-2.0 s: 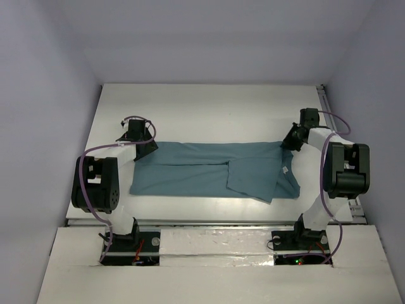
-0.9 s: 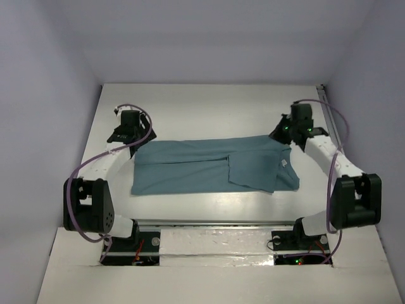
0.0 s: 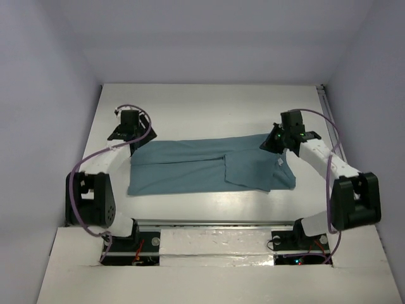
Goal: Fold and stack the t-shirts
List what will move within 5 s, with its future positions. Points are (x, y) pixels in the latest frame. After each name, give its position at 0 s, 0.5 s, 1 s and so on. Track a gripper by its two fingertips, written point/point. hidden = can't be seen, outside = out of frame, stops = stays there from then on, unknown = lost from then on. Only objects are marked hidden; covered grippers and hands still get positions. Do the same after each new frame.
teal t-shirt: (213, 165) (211, 158) (194, 136) (194, 136) (196, 137) (210, 146) (217, 150) (217, 150) (217, 150) (207, 147) (205, 147)
robot's left gripper: (140, 142)/(153, 135) (169, 132)/(170, 132) (166, 138)/(169, 137) (162, 117)/(164, 117) (162, 123)/(164, 123) (168, 137)/(177, 136) (187, 122)/(194, 121) (201, 107)/(209, 105) (211, 103)/(212, 102) (173, 106)/(182, 98) (167, 166)/(172, 163)
robot's right gripper: (260, 147)/(260, 147) (241, 130)/(241, 130) (206, 85)/(214, 96) (194, 171)/(201, 174) (186, 176)/(186, 176) (234, 188)/(235, 189) (251, 182)/(251, 182) (255, 185)/(255, 185) (254, 187)/(254, 187) (251, 192)/(256, 194) (243, 199)/(243, 199)

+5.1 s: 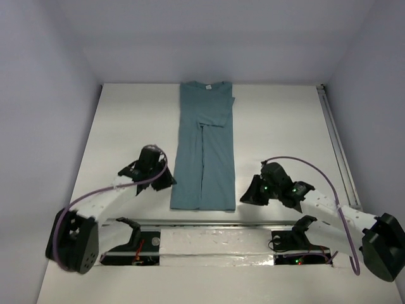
teal t-shirt: (205, 147) (205, 147) (205, 147) (205, 147) (205, 147) (205, 147) (209, 148) (209, 132) (208, 126) stops
robot's left gripper: (169, 184)/(175, 181) (171, 207)/(182, 201) (168, 200)/(180, 195) (171, 205)/(180, 200) (173, 208)/(179, 205) (174, 207)/(177, 205) (183, 195)/(185, 194) (176, 153)/(178, 152) (181, 127)/(182, 126) (179, 125)/(182, 124) (188, 119)/(190, 118)
robot's right gripper: (239, 200)/(241, 201) (230, 206)/(237, 210) (230, 205)/(237, 209) (229, 204)/(235, 208) (231, 206)/(234, 208) (232, 207)/(232, 207) (237, 203)/(237, 203) (244, 161)/(244, 161) (242, 132)/(242, 132) (237, 125)/(238, 125) (235, 124)/(235, 124)

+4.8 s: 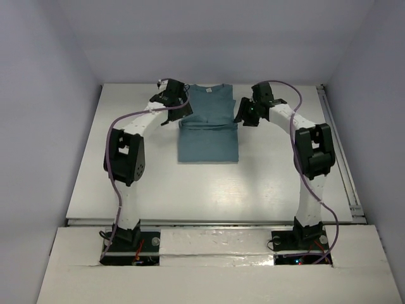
teal t-shirt: (208, 124) (208, 124) (208, 124) (208, 124) (208, 124) (208, 124) (208, 124) (212, 136) (216, 148) (218, 143) (219, 135)
robot's left gripper: (169, 121)/(188, 114) (197, 149)/(199, 148) (186, 157)/(188, 156) (172, 164)/(182, 160) (174, 163)/(181, 160) (176, 162)/(180, 160) (178, 161)/(181, 160) (178, 167)/(179, 167) (179, 165)/(181, 164) (185, 125)/(187, 124) (181, 116)/(189, 113)
robot's right gripper: (235, 122)/(242, 124) (214, 128)/(214, 128) (213, 128)/(213, 128) (231, 155)/(231, 155) (236, 160)/(245, 163) (231, 157)/(238, 161) (235, 160)/(236, 160) (239, 166)/(239, 166) (251, 168)/(251, 168) (249, 133)/(250, 133) (246, 118)/(247, 118)

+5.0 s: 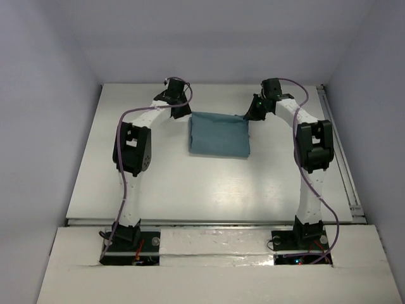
robot's left gripper: (183, 115)/(188, 113) (202, 106)/(204, 105) (200, 141)/(201, 141) (189, 130)/(192, 129) (191, 121)/(193, 120) (179, 112)/(182, 111) (195, 155)/(196, 154) (194, 150)/(195, 149) (196, 146)/(198, 145) (188, 143)/(196, 139) (146, 99)/(167, 95)
robot's right gripper: (246, 118)/(246, 118) (251, 116)/(251, 116) (235, 151)/(235, 151) (238, 149)/(238, 149) (228, 120)/(228, 120) (236, 119)/(236, 119) (242, 111)/(242, 111) (253, 148)/(253, 148) (257, 152)/(257, 152) (260, 149)/(262, 150) (287, 124)/(287, 124)

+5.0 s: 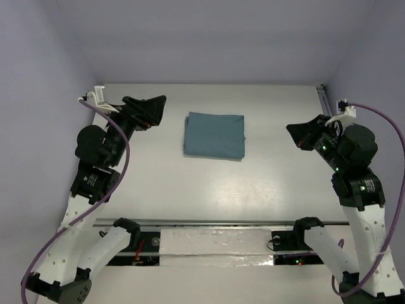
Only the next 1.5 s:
robot's left gripper: (146, 99)/(167, 95) (155, 131)/(176, 125) (153, 138)/(173, 131) (147, 136)/(169, 129)
robot's right gripper: (287, 124)/(287, 124) (242, 129)/(242, 129) (235, 114)/(235, 114) (238, 118)/(238, 118)

